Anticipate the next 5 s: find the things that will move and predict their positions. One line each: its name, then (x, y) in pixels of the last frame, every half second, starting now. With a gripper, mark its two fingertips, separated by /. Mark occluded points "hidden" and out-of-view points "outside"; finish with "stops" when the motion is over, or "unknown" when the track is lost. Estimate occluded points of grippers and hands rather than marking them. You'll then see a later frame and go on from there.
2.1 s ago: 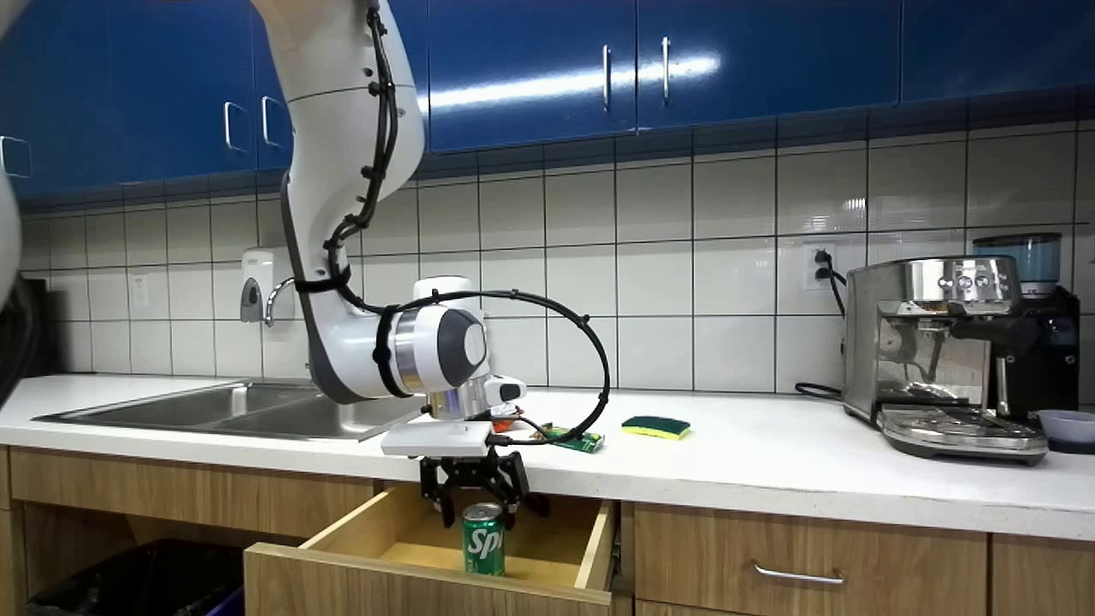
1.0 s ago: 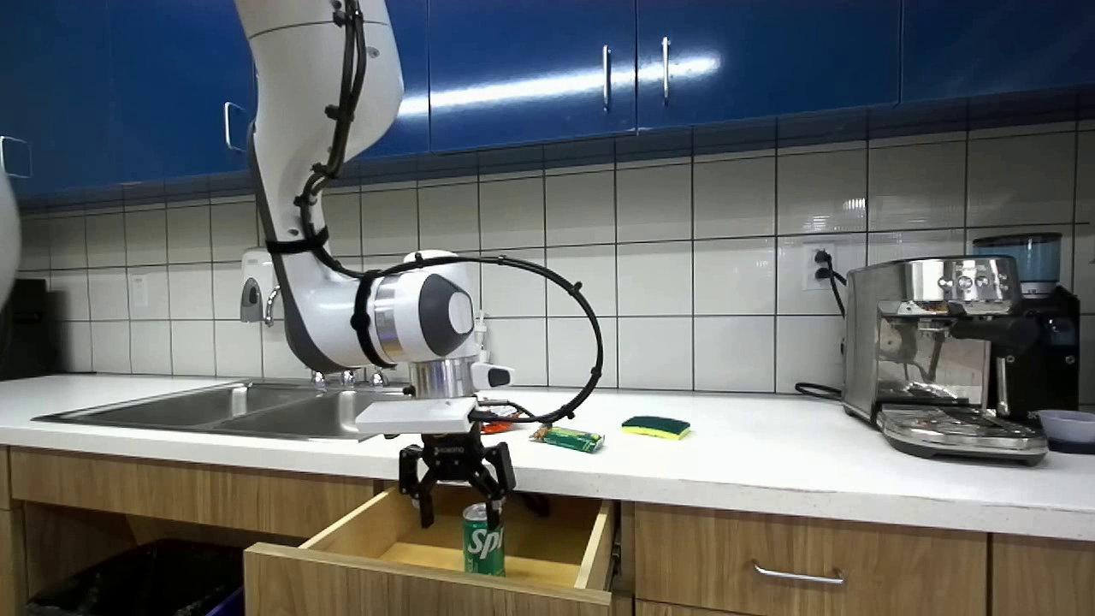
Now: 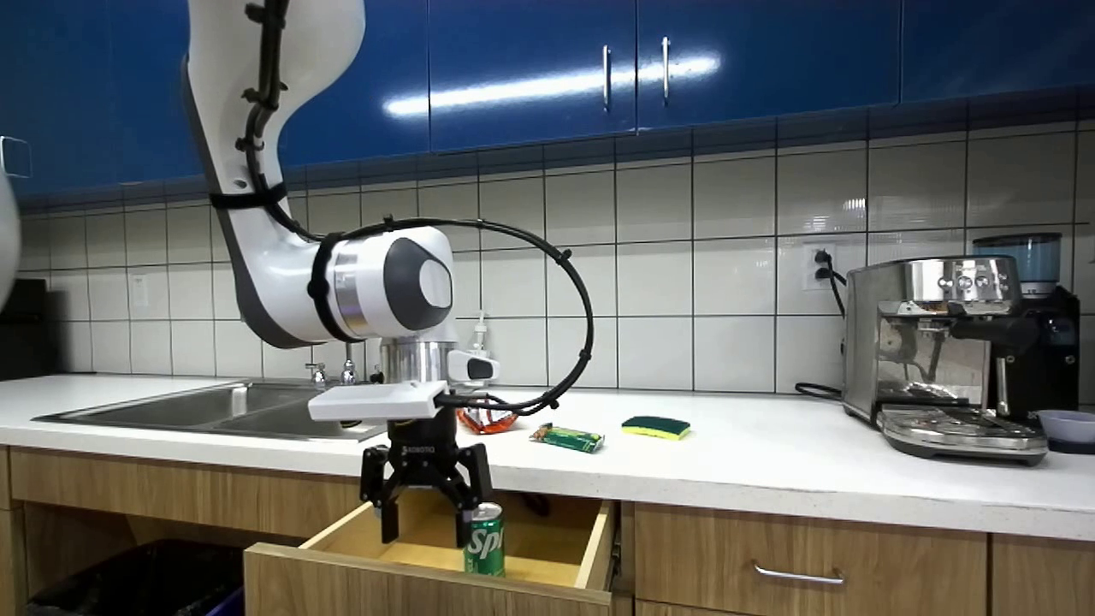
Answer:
gripper: (463, 543)/(392, 542) (457, 543)/(385, 542) (456, 545)/(384, 543) (446, 547)/(373, 545) (435, 557)/(358, 555) (427, 571)/(348, 569) (427, 579)/(348, 576) (436, 587)/(358, 586) (447, 589)/(371, 589) (455, 582)/(380, 584) (463, 574)/(390, 575)

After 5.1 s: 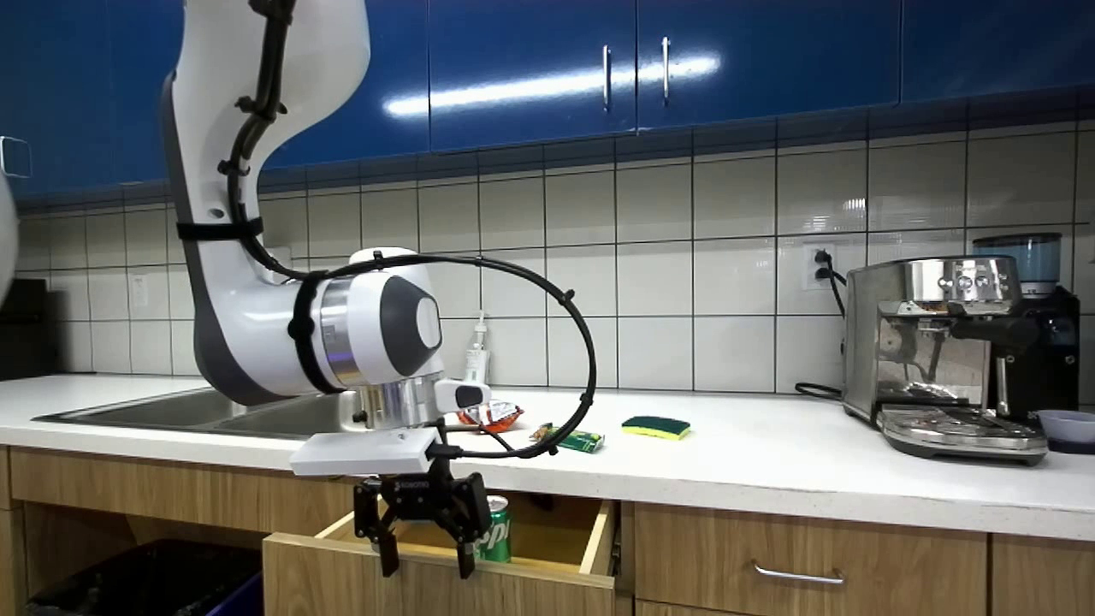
wooden drawer: (452, 566) (453, 566) (453, 565) (453, 565) (455, 564) (459, 562) (462, 560) (466, 558) (471, 557) stops
gripper: (464, 572)/(392, 573) (463, 568)/(393, 568) (462, 571)/(392, 570) (461, 582)/(392, 579) (466, 588)/(399, 582) (473, 580)/(408, 573) (481, 569)/(417, 563) (488, 563)/(423, 559) (501, 554)/(437, 551) (509, 547)/(445, 546) (515, 541)/(452, 542)

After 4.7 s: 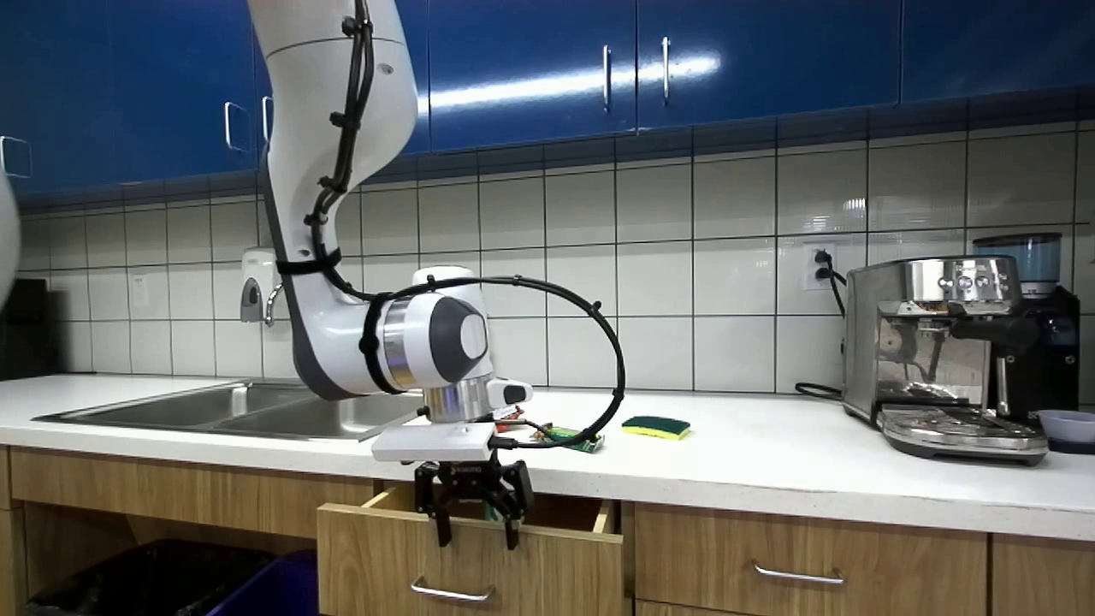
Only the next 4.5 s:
gripper: (511, 545)/(447, 545) (518, 539)/(455, 540) (525, 532)/(464, 535) (530, 527)/(470, 530) (528, 529)/(468, 532) (515, 545)/(451, 547) (506, 540)/(439, 542) (515, 498)/(450, 501) (524, 461)/(461, 464) (534, 438)/(472, 442)

